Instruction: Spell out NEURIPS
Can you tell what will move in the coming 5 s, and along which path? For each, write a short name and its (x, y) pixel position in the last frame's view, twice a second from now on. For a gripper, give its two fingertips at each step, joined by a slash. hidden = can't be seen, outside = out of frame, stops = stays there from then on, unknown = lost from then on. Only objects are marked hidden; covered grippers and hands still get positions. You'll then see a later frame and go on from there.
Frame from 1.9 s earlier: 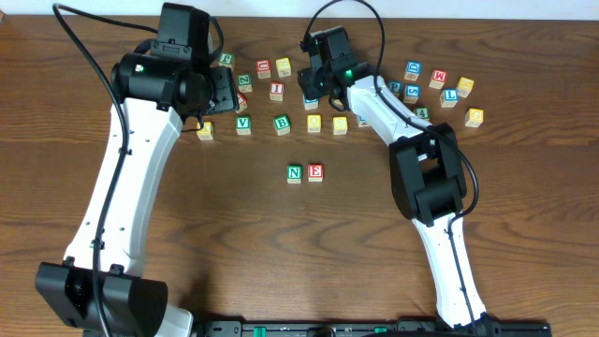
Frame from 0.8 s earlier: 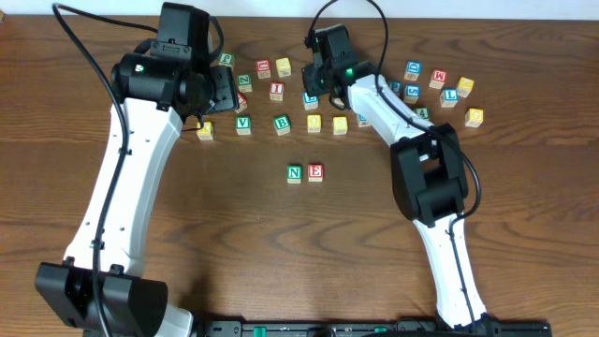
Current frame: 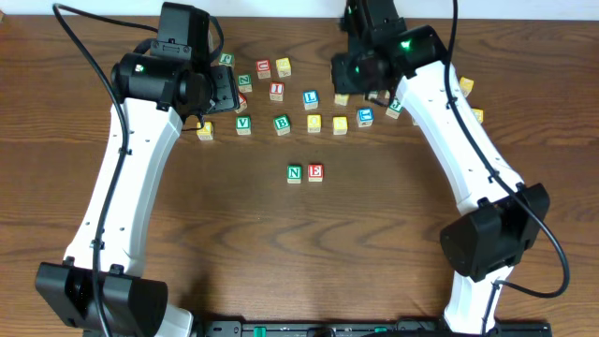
red U letter block: hidden (359, 152) (349, 175) (345, 173) stops
robot's right gripper: (341, 86)/(350, 85) (353, 148)/(362, 148) (344, 171)/(352, 170) (343, 177)/(351, 176) (337, 168)/(345, 168) (335, 162)/(343, 161) (334, 164)/(346, 163) (334, 166)/(348, 166) (344, 154)/(361, 154) (357, 157)/(377, 159) (356, 165)/(376, 166)

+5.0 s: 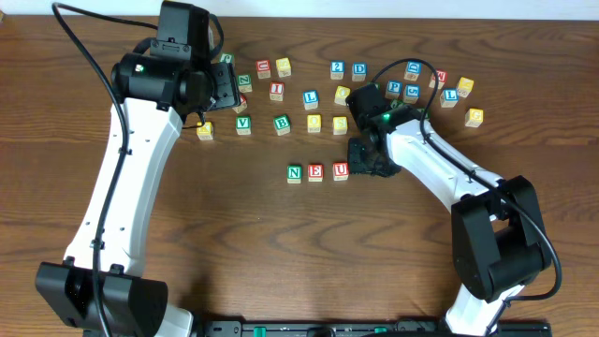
red E letter block: (315, 172) (315, 172) (315, 172) (315, 172) (315, 172) (315, 172) (314, 172) (309, 173) (304, 173) stops
red U letter block: (341, 171) (340, 171) (340, 171) (340, 171) (340, 171) (338, 171) (331, 172) (323, 172) (319, 172) stops
robot's right gripper: (356, 165)/(376, 166) (352, 172)/(373, 173) (351, 171)/(372, 172) (361, 166)/(382, 169) (353, 169)/(373, 171) (348, 170)/(368, 171) (343, 170)/(363, 171) (332, 170)/(351, 171) (328, 169)/(348, 171) (327, 170)/(352, 172) (345, 149)/(370, 152)

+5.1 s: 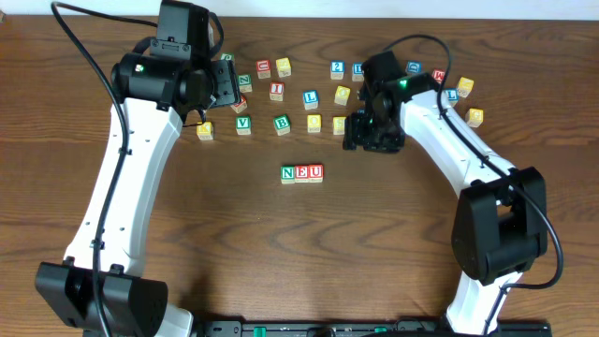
robot's right gripper: (345, 144)/(371, 146) (347, 120)/(376, 120) (346, 112)/(376, 111) (345, 108)/(375, 108) (344, 107)/(375, 106) (343, 106)/(376, 106) (341, 102)/(375, 101) (339, 102)/(377, 101) stops

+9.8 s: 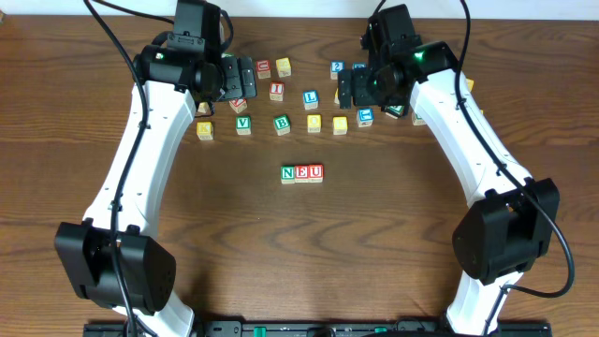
green R letter block: hidden hidden (372, 91) (372, 91) (372, 91) (372, 91) hidden hidden hidden hidden (377, 126)
robot's right gripper: (341, 94)/(385, 93) (344, 90)/(388, 89) (374, 75)/(418, 80) (371, 43)/(401, 47) (351, 79)/(376, 81) (359, 80)/(381, 83) (364, 85)/(380, 87) (367, 84)/(378, 86) (368, 86)/(377, 87) (377, 67)/(388, 68) (370, 118)/(380, 118)

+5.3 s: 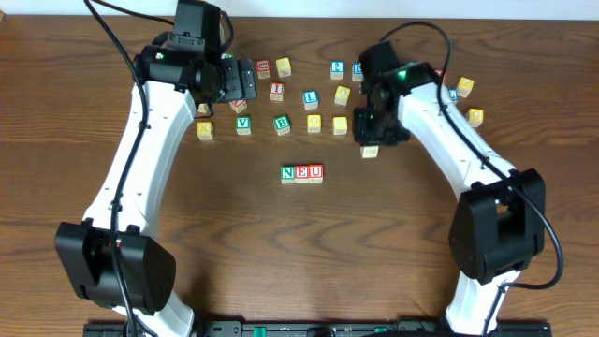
green R letter block: (370, 150) (362, 159) (366, 166) (366, 166) (366, 166) hidden hidden hidden hidden hidden hidden
robot's right gripper: (363, 142)/(374, 141) (357, 155)/(369, 154) (356, 155)/(368, 155) (354, 156)/(374, 155) (358, 167)/(377, 165) (356, 171)/(374, 170) (359, 169)/(375, 168) (361, 169)/(373, 168) (366, 173)/(375, 172) (373, 186)/(381, 185) (367, 201)/(376, 200)

